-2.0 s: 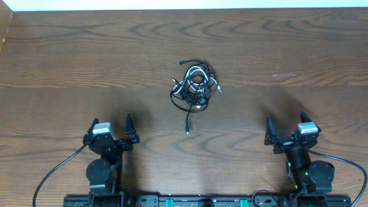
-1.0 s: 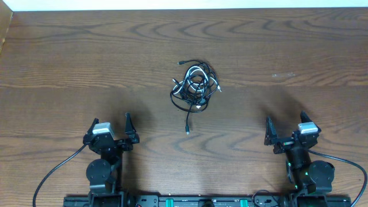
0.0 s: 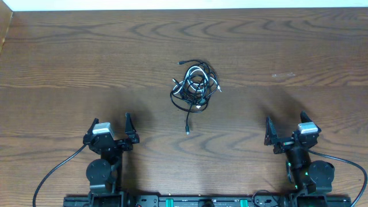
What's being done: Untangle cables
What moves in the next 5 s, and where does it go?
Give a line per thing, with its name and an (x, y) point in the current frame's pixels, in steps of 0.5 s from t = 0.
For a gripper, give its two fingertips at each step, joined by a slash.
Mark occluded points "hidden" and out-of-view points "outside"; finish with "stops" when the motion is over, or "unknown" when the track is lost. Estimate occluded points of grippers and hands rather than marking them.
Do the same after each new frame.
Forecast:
robot's left gripper: (98, 119)/(128, 115) (98, 119)/(128, 115) (98, 119)/(128, 115) (98, 119)/(128, 115) (98, 119)/(128, 115) (98, 119)/(128, 115) (98, 119)/(128, 115) (98, 119)/(128, 115) (108, 117)/(137, 117) (107, 110)/(137, 110) (111, 120)/(139, 119)

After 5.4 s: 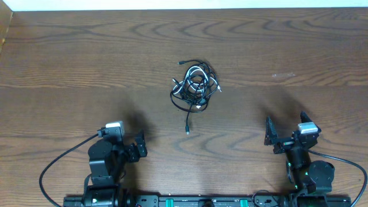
robot's left gripper: (116, 134)/(142, 132) (117, 141)/(144, 138) (117, 141)/(144, 138) (117, 141)/(144, 138) (117, 141)/(144, 138) (117, 141)/(144, 138) (117, 141)/(144, 138) (117, 141)/(144, 138) (117, 141)/(144, 138) (107, 142)/(135, 138) (94, 137)/(123, 134)
robot's right gripper: (268, 118)/(299, 113) (268, 118)/(299, 113) (268, 118)/(300, 113) (268, 118)/(299, 113) (268, 118)/(299, 113) (268, 118)/(300, 113) (274, 113)/(307, 107) (272, 116)/(309, 105) (256, 125)/(284, 112) stops

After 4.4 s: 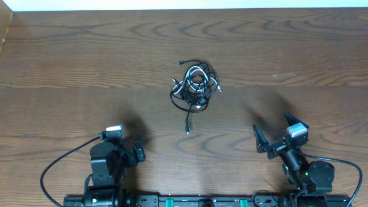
robot's left gripper: (113, 141)/(140, 138) (96, 140)/(125, 137) (89, 127)/(119, 123) (92, 121)/(123, 118) (109, 115)/(138, 114) (144, 102)/(169, 129) (157, 113)/(175, 144) (136, 74)/(160, 92) (141, 57)/(161, 65) (138, 78)/(157, 75) (141, 95)/(159, 86)

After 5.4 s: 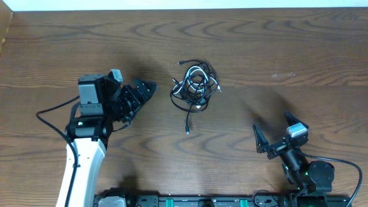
black cable: (195, 89) (195, 89) (195, 89) (195, 89) (195, 89) (195, 89) (195, 91) (195, 92) (192, 95) (185, 99) (178, 103)
white cable: (197, 84) (197, 84) (197, 84) (197, 84) (197, 84) (197, 84) (197, 85) (197, 86) (194, 89) (184, 97) (175, 105)
robot's left gripper: (143, 100)/(156, 85) (146, 103)/(159, 85) (151, 106)/(163, 88) (164, 101)/(176, 85) (163, 100)/(175, 85) (165, 98)/(177, 85) (171, 101)/(182, 88) (177, 104)/(184, 96) (180, 103)/(180, 103) (185, 83)/(186, 82) (184, 88)/(185, 87)

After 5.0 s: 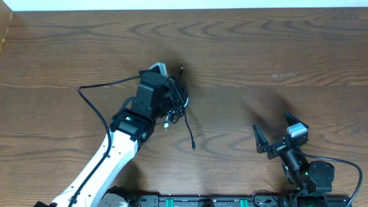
black cable: (178, 103) (202, 94) (199, 95) (199, 95) (195, 94) (195, 94) (198, 94) (202, 94) (204, 94) (207, 93) (213, 93)
white cable: (175, 105) (205, 88) (201, 91) (202, 91) (196, 92) (194, 92) (199, 92) (204, 91) (206, 91) (208, 91) (214, 90)
robot's left gripper: (184, 88)/(185, 87) (198, 78)/(199, 78) (198, 78)/(199, 78) (199, 79)/(199, 78) (199, 79)/(199, 78) (199, 79)/(199, 78) (199, 79)/(199, 78) (199, 79)/(199, 78) (201, 71)/(201, 70) (207, 69)/(207, 68) (216, 76)/(217, 76)
robot's right gripper: (255, 125)/(283, 113) (251, 129)/(278, 114) (245, 136)/(263, 122) (247, 134)/(263, 121) (245, 133)/(257, 120) (244, 130)/(256, 115) (241, 109)/(252, 107) (227, 108)/(240, 108) (216, 111)/(230, 110) (219, 103)/(235, 109) (224, 94)/(237, 107)

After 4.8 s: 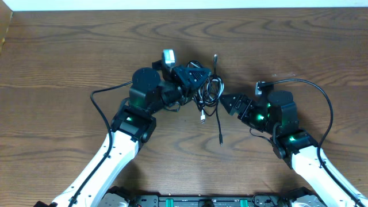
black cable: (208, 93) (221, 93) (234, 93) (243, 95) (251, 108) (246, 114) (242, 113) (239, 112) (234, 112) (227, 113) (223, 110)
white cable: (209, 91) (220, 89) (231, 87) (239, 89) (253, 105) (244, 113) (241, 111) (238, 110) (231, 106) (217, 101) (214, 102)
robot's left gripper: (211, 72)/(211, 71) (223, 78)/(224, 77) (231, 92)/(232, 92) (190, 110)/(191, 109) (163, 114)/(172, 109) (156, 118)/(176, 105) (167, 123)/(188, 111) (205, 117)/(225, 119) (206, 116)/(227, 120) (217, 113)/(225, 114) (206, 118)/(207, 118)
robot's right gripper: (221, 97)/(236, 108) (219, 98)/(229, 108) (239, 97)/(239, 97) (265, 84)/(265, 84) (277, 87)/(277, 87) (269, 96)/(269, 96) (263, 104)/(263, 104) (252, 102)/(252, 102) (236, 90)/(236, 90) (227, 96)/(227, 96) (227, 98)/(227, 98)

